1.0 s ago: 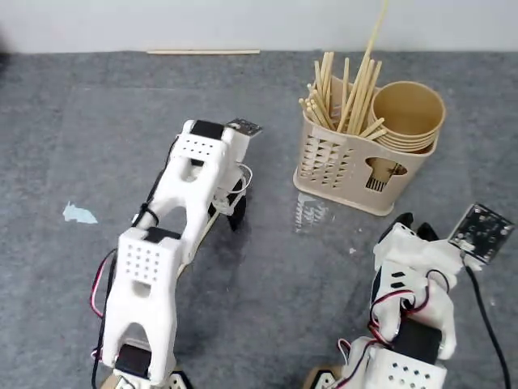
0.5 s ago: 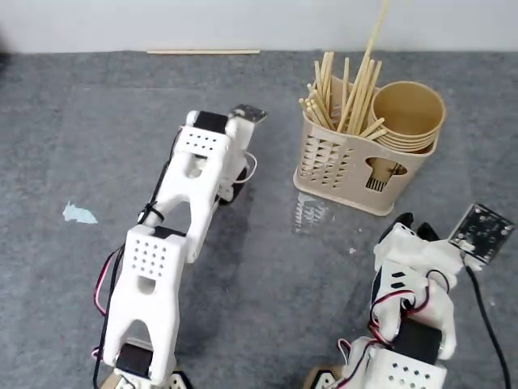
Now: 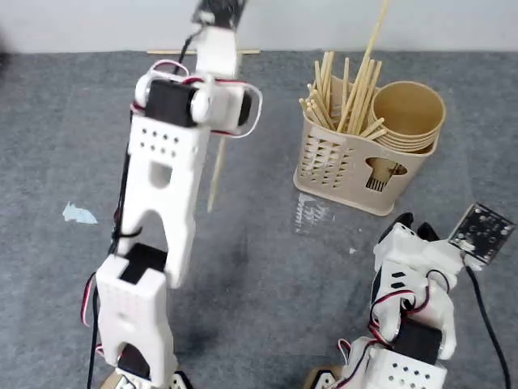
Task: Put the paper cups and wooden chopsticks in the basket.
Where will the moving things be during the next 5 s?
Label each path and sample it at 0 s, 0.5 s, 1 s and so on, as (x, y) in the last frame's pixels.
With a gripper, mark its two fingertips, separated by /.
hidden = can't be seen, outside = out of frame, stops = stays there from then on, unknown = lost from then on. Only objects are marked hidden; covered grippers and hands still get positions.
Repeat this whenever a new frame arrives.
wooden chopstick: (222, 141) (325, 79) (337, 107) (341, 112) (346, 117) stops
left gripper: (226, 94)/(233, 96) (306, 4)/(315, 10) (334, 11)/(345, 11) (258, 9)/(268, 9) (182, 7)/(191, 7) (148, 65)/(156, 65) (125, 137)/(133, 137) (110, 200)/(117, 200) (128, 225)/(135, 225) (146, 249)/(153, 249) (157, 264)/(163, 264)
right gripper: (410, 213)/(426, 223) (410, 213)/(426, 223) (410, 213)/(426, 223) (402, 219)/(414, 224) (394, 224)/(401, 224) (377, 233)/(383, 232) (357, 243)/(363, 241) (341, 252)/(347, 251) (339, 262)/(345, 260) (336, 271)/(343, 270) (335, 276)/(342, 276)

